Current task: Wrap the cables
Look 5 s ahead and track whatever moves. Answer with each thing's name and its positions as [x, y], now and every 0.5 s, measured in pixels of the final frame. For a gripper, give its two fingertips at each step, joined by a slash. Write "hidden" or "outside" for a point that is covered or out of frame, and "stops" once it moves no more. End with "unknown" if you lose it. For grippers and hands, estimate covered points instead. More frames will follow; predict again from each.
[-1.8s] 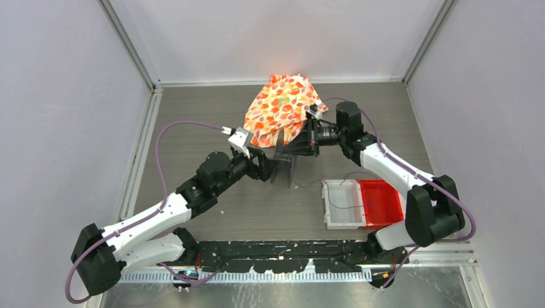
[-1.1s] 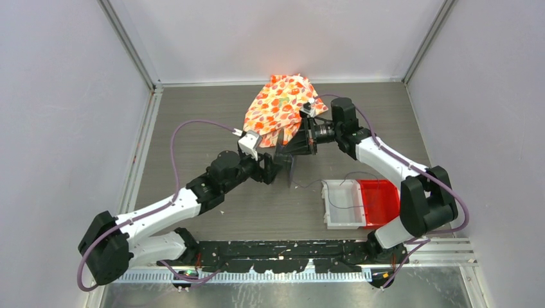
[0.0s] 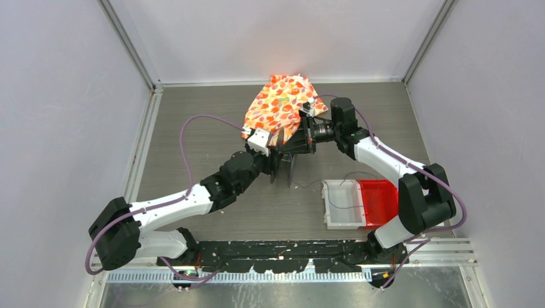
dark grey spool: [284, 158] [284, 158] [284, 158] [284, 158] [280, 160] [252, 152] [236, 149] [231, 155] [231, 154] [231, 156] [232, 159]
thin purple cable: [331, 187] [331, 187] [331, 187] [331, 187] [330, 187] [319, 183] [311, 180] [307, 179] [307, 177] [303, 155] [304, 143]
robot's left gripper: [270, 147]/[282, 152] [270, 148]/[281, 153] [270, 150]/[278, 153] [273, 150]/[276, 151] [270, 152]/[271, 152] [239, 139]/[240, 139] [216, 130]/[218, 130] [217, 136]/[218, 136] [217, 134]/[218, 135] [216, 138]/[217, 139] [217, 144]/[218, 145]
robot's right gripper: [281, 151]/[281, 151] [281, 151]/[281, 151] [281, 152]/[281, 152] [281, 152]/[281, 152] [281, 150]/[283, 158] [295, 154]/[306, 157] [308, 167]/[326, 160] [305, 175]/[322, 169] [304, 184]/[313, 182] [320, 136]/[320, 136] [334, 128]/[334, 128]

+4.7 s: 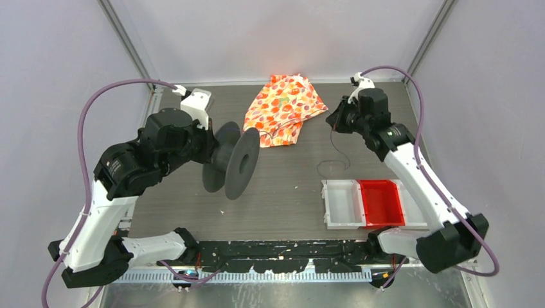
dark grey spool: [231, 160] [232, 159] [226, 140] [223, 135] [244, 152] [259, 167] [257, 152] [249, 133] [247, 123] [247, 118] [246, 116]
thin purple cable: [310, 142] [300, 143] [279, 168] [268, 185] [282, 176] [295, 168] [281, 172] [268, 171] [260, 160] [260, 155] [260, 155]
robot's left gripper: [217, 141]/[218, 142] [216, 141]/[217, 142] [211, 127]/[212, 127] [206, 130]/[207, 130] [230, 137]/[231, 137] [252, 155]/[253, 155] [243, 136]/[244, 136] [227, 117]/[228, 117] [222, 108]/[223, 108] [224, 106]/[225, 106] [219, 100]/[221, 101]
robot's right gripper: [329, 120]/[329, 120] [323, 140]/[323, 140] [288, 177]/[288, 177] [267, 174]/[267, 174] [268, 149]/[268, 149] [286, 126]/[286, 126] [283, 150]/[296, 146] [288, 157]/[305, 153] [278, 169]/[292, 165] [270, 176]/[284, 168] [267, 175]/[282, 164]

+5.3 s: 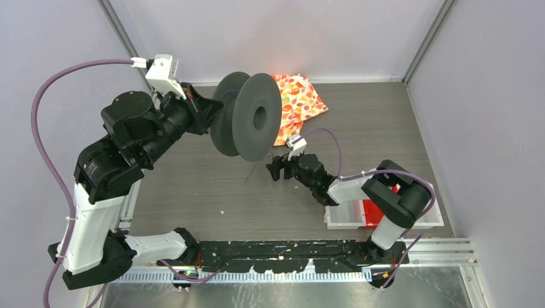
dark grey spool: [245, 116] [246, 115] [247, 114] [247, 114] [248, 114] [246, 109] [253, 133] [260, 159] [258, 157] [254, 138] [251, 126]
thin purple cable: [259, 153] [256, 157] [258, 158] [259, 157] [259, 159] [259, 174] [265, 168] [273, 144] [270, 156] [262, 167] [266, 147]
robot's left gripper: [220, 101]/[221, 102] [220, 101]/[221, 101] [220, 100]/[221, 100] [220, 99]/[221, 99] [222, 100]/[223, 100] [224, 98]/[226, 98] [241, 118]/[242, 119] [250, 141]/[250, 142] [247, 146]/[248, 146] [233, 121]/[234, 121] [229, 111]/[230, 111]
robot's right gripper: [268, 164]/[284, 156] [264, 153]/[281, 146] [269, 155]/[284, 149] [283, 165]/[297, 155] [266, 162]/[273, 156] [267, 173]/[267, 173] [280, 152]/[280, 152] [288, 134]/[289, 134] [300, 145]/[310, 139] [297, 156]/[316, 146] [291, 168]/[309, 161]

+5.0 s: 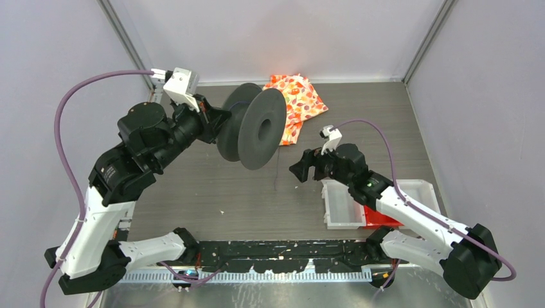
dark grey spool: [251, 126] [253, 121] [255, 119] [255, 117] [252, 124] [250, 137] [256, 162] [263, 184] [266, 186] [265, 182] [265, 182]
thin purple cable: [266, 146] [262, 151] [264, 145] [265, 141] [263, 149] [260, 163] [273, 162] [283, 167] [280, 169] [275, 167] [271, 167]
robot's left gripper: [229, 111]/[230, 111] [229, 106]/[230, 106] [231, 105]/[232, 105] [231, 104]/[232, 104] [223, 106]/[224, 106] [235, 125]/[236, 125] [245, 144]/[246, 144] [257, 165]/[258, 166] [259, 166]/[260, 167] [255, 161]/[255, 162] [255, 163]/[255, 164]
robot's right gripper: [291, 168]/[309, 161] [285, 153]/[297, 162] [276, 156]/[283, 171] [263, 176]/[268, 183] [264, 185]/[264, 185] [252, 179]/[252, 179] [268, 156]/[269, 156] [293, 158]/[293, 158] [295, 157]/[295, 156] [285, 170]/[285, 170] [282, 177]/[287, 176]

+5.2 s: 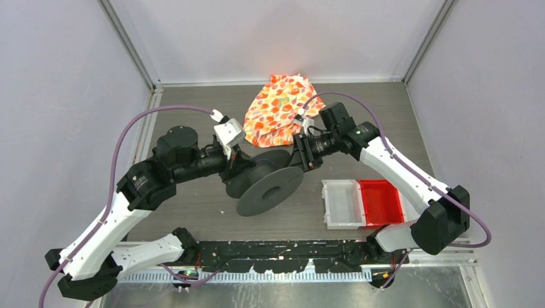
dark grey spool: [265, 182] [267, 182] [272, 179] [280, 165] [283, 143] [284, 138] [284, 136] [284, 136] [284, 134] [281, 130] [279, 126]
robot's left gripper: [256, 161]/[256, 162] [257, 160]/[258, 161] [261, 157]/[262, 158] [263, 141]/[264, 141] [262, 124]/[263, 124] [261, 120]/[261, 120] [261, 120]/[261, 119] [260, 119]/[260, 119] [260, 119]/[260, 118] [254, 121]/[254, 121] [251, 123]/[251, 122]
robot's right gripper: [285, 174]/[290, 174] [297, 164]/[307, 165] [311, 156]/[327, 156] [332, 149]/[357, 151] [331, 150]/[348, 154] [326, 149]/[343, 144] [317, 152]/[329, 145] [317, 144]/[321, 141] [318, 144]/[318, 144] [318, 143]/[319, 143] [299, 146]/[299, 146]

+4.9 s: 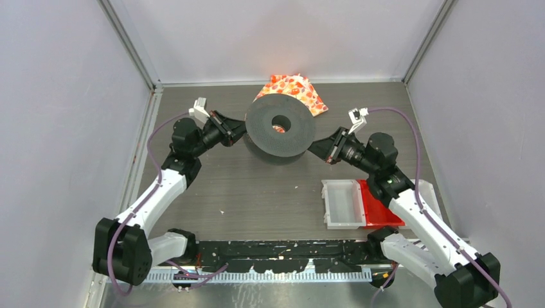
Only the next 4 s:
dark grey spool: [279, 128] [276, 132] [274, 142] [272, 153] [270, 155] [268, 154] [265, 153] [261, 157] [261, 157]
robot's left gripper: [253, 124]/[253, 124] [247, 127]/[247, 127] [250, 145]/[250, 144] [249, 154]/[249, 154] [253, 166]/[255, 163] [251, 171]/[255, 164] [243, 172]/[253, 164] [232, 177]/[246, 171] [180, 161]/[206, 149]
robot's right gripper: [306, 145]/[306, 145] [291, 145]/[291, 145] [290, 161]/[290, 161] [284, 170]/[284, 170] [279, 171]/[279, 171] [279, 173]/[282, 175] [280, 175]/[286, 177] [282, 168]/[294, 172] [339, 118]/[370, 123]

